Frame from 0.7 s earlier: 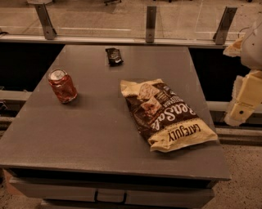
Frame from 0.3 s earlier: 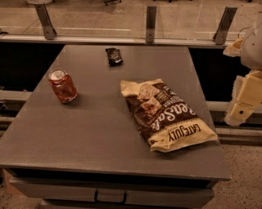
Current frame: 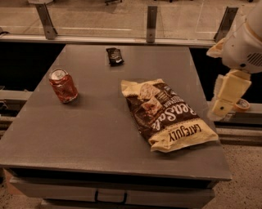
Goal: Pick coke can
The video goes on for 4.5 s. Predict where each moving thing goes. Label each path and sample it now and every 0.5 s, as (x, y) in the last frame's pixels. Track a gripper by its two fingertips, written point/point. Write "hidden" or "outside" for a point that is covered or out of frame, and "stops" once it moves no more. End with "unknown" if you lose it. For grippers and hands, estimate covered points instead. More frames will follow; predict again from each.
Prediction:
robot gripper: (212, 118)/(207, 53) (168, 104)/(165, 48) (149, 99)/(148, 46) (133, 97)/(135, 46) (102, 92)/(106, 44) (85, 95)/(92, 52) (69, 99)/(78, 59) (57, 98)/(67, 68) (55, 91)/(63, 71) (54, 88)/(63, 70)

